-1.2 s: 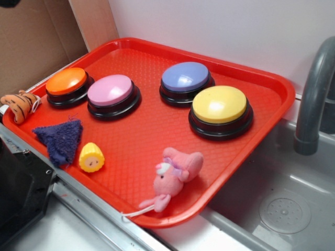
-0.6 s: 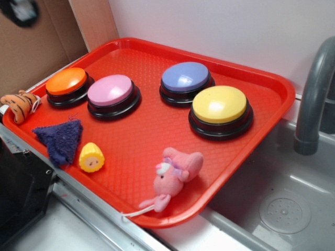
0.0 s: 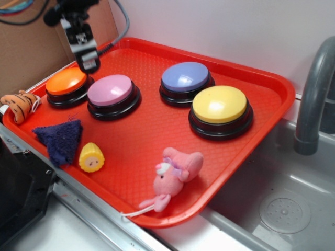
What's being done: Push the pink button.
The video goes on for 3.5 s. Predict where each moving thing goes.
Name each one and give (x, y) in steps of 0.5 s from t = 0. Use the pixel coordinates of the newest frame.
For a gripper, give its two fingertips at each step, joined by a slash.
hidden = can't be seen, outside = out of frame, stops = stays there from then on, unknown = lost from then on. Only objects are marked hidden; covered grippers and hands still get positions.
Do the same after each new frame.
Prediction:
robot's right gripper: (84, 45)/(95, 64) (74, 51)/(84, 70) (76, 55)/(86, 74) (103, 65)/(114, 83) (112, 72)/(125, 91) (102, 68)/(115, 86) (91, 48)/(106, 64) (86, 41)/(102, 56)

